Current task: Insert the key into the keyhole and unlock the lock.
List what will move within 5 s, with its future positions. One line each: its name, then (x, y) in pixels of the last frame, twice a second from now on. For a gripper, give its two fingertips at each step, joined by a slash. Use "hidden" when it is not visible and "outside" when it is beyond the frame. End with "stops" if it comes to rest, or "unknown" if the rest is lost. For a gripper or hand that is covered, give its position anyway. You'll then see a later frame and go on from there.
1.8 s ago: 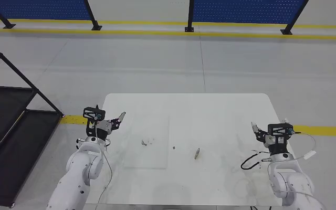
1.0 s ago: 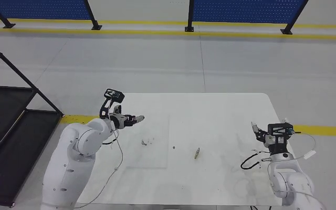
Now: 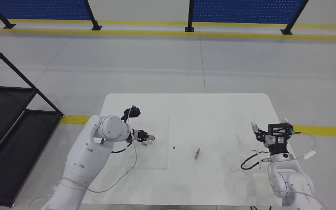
small silver key: (143, 143) (143, 143) (143, 143) (144, 143) (145, 133) (142, 128) (136, 128) stops
robot's left gripper: (131, 138)/(156, 138) (136, 142)/(154, 143) (141, 143)/(148, 144) (143, 142)/(143, 142) (144, 129)/(145, 130) (140, 128)/(140, 128) (134, 127)/(134, 127) stops
robot's right gripper: (250, 123)/(286, 121) (250, 123)/(286, 121) (250, 123)/(286, 121) (250, 123)/(286, 121) (250, 123)/(286, 121) (250, 123)/(286, 121) (250, 123)/(286, 121) (247, 123)/(283, 120) (211, 136)/(241, 126) (199, 149)/(224, 144) (194, 151)/(221, 144)

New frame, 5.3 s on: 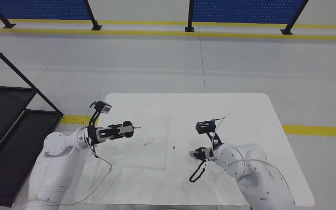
small silver key: (136, 128) (136, 128) (136, 128) (136, 128) (136, 128) (136, 128) (136, 128) (136, 128) (136, 128) (136, 128) (146, 132)
brass padlock: hidden hidden hidden hidden hidden hidden (193, 148) (193, 145) (193, 142) stops
robot's left gripper: (134, 127)/(134, 127) (134, 127)/(134, 127) (134, 127)/(134, 127) (134, 127)/(134, 127) (134, 127)/(134, 127) (134, 127)/(134, 127) (134, 127)/(134, 127) (134, 127)/(134, 127) (134, 127)/(134, 127) (134, 127)/(134, 127) (142, 130)/(142, 130)
robot's right gripper: (187, 155)/(217, 149) (183, 156)/(211, 148) (179, 153)/(207, 148) (180, 156)/(207, 153) (187, 156)/(199, 154) (193, 154)/(194, 154) (192, 149)/(192, 149) (186, 146)/(186, 146) (188, 144)/(187, 145) (188, 141)/(188, 141) (187, 141)/(187, 141)

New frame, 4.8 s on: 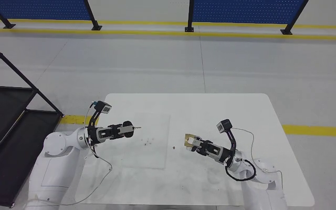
small silver key: (136, 128) (161, 139) (173, 140) (175, 139) (177, 139) (179, 139) (179, 138) (174, 136) (168, 136) (166, 135) (164, 143)
brass padlock: (192, 141) (192, 141) (192, 141) (192, 141) (192, 141) (192, 141) (192, 141) (192, 141) (192, 141) (191, 143) (187, 153)
robot's left gripper: (134, 127)/(134, 127) (160, 138)/(160, 138) (172, 140)/(172, 140) (174, 139)/(174, 139) (176, 138)/(176, 138) (178, 138)/(178, 138) (179, 138)/(179, 138) (171, 136)/(171, 136) (167, 136)/(167, 136) (164, 133)/(164, 133) (163, 141)/(163, 141)
robot's right gripper: (187, 141)/(187, 141) (187, 141)/(187, 141) (187, 141)/(187, 141) (187, 141)/(187, 141) (187, 141)/(187, 141) (187, 141)/(187, 141) (187, 141)/(187, 141) (187, 141)/(187, 141) (187, 141)/(187, 141) (187, 141)/(187, 141) (183, 154)/(183, 155)

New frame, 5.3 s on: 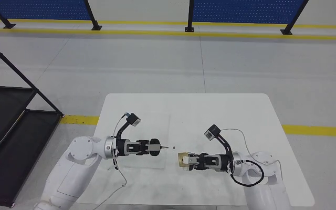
small silver key: (163, 148) (164, 152) (164, 156) (164, 155) (164, 153) (165, 152) (166, 152) (165, 151) (166, 152) stops
brass padlock: (185, 160) (185, 157) (184, 155) (184, 154) (183, 153) (183, 152) (183, 152) (182, 152) (181, 154) stops
robot's left gripper: (162, 147)/(162, 147) (161, 151)/(161, 151) (163, 156)/(163, 156) (162, 153)/(162, 153) (163, 152)/(163, 152) (163, 152)/(163, 152) (164, 151)/(164, 151) (164, 151)/(164, 151) (164, 151)/(164, 151) (167, 152)/(167, 152) (167, 153)/(167, 153)
robot's right gripper: (182, 162)/(182, 162) (180, 159)/(180, 159) (180, 157)/(180, 157) (181, 155)/(180, 155) (180, 154)/(179, 154) (180, 153)/(179, 153) (180, 153)/(179, 153) (179, 152)/(179, 152) (177, 155)/(177, 155) stops

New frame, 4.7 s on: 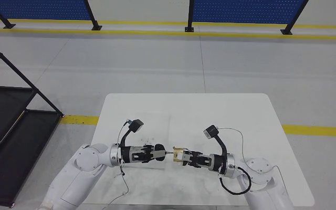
small silver key: (168, 153) (169, 153) (168, 154) (169, 155) (169, 156) (168, 159) (166, 163) stops
brass padlock: (180, 155) (180, 155) (181, 155) (180, 157) (180, 159) (180, 160) (181, 161) (181, 162) (180, 164) stops
robot's left gripper: (167, 152)/(167, 152) (167, 153)/(167, 153) (167, 154)/(167, 154) (167, 155)/(167, 155) (168, 156)/(168, 156) (166, 158)/(166, 159) (164, 164)/(164, 164) (164, 165)/(164, 165) stops
robot's right gripper: (176, 157)/(176, 157) (176, 156)/(176, 156) (177, 157)/(177, 157) (176, 159)/(176, 159) (176, 159)/(176, 159) (178, 163)/(178, 163) (180, 165)/(180, 165) (178, 166)/(178, 166) (177, 169)/(177, 169) stops

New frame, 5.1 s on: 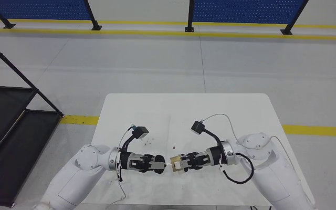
robot's left gripper: (166, 165)/(166, 165) (167, 163)/(167, 163) (168, 161)/(168, 161) (168, 162)/(168, 162) (169, 163)/(169, 163) (165, 156)/(157, 163) (166, 155)/(160, 161) (167, 159)/(167, 159) (169, 160)/(168, 161) stops

